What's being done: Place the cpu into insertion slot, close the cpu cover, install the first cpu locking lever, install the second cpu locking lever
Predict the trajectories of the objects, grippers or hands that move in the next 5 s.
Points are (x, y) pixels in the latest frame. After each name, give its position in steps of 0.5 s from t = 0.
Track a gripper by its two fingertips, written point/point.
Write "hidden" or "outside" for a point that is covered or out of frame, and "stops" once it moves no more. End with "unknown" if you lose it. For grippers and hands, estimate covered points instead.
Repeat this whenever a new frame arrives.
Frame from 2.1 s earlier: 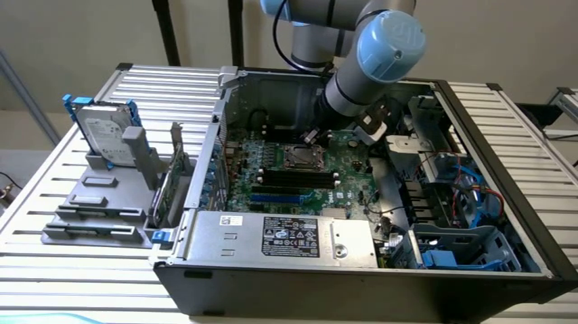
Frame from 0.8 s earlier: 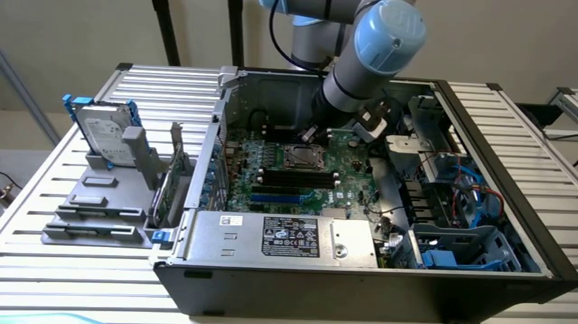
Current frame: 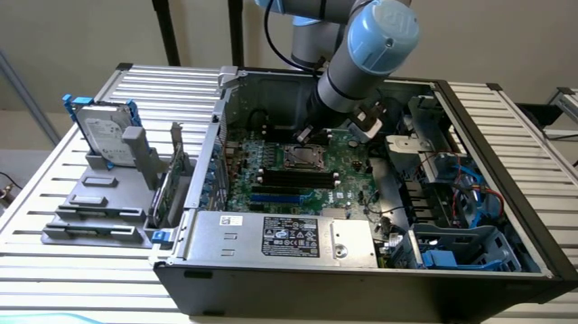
gripper: (305, 142)/(305, 142) (305, 142)/(305, 142) (305, 142)/(305, 142) (305, 142)/(305, 142) (306, 143)/(306, 143) (307, 143)/(307, 143) (307, 146)/(307, 146) (305, 151)/(305, 151) (300, 154)/(300, 154) (291, 155)/(292, 155) (287, 156)/(288, 156)

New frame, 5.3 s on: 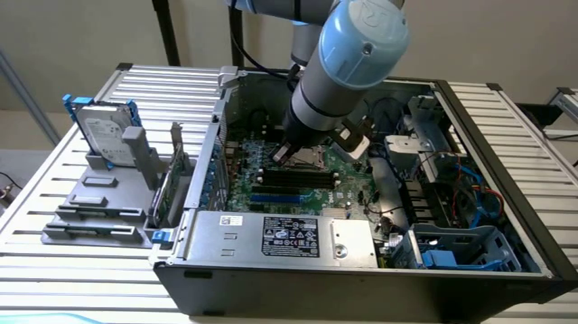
gripper: (287, 156)/(287, 156) (288, 157)/(288, 157) (287, 159)/(287, 159) (285, 161)/(285, 161) (285, 163)/(285, 162) (284, 164)/(284, 164) (282, 165)/(282, 165) stops

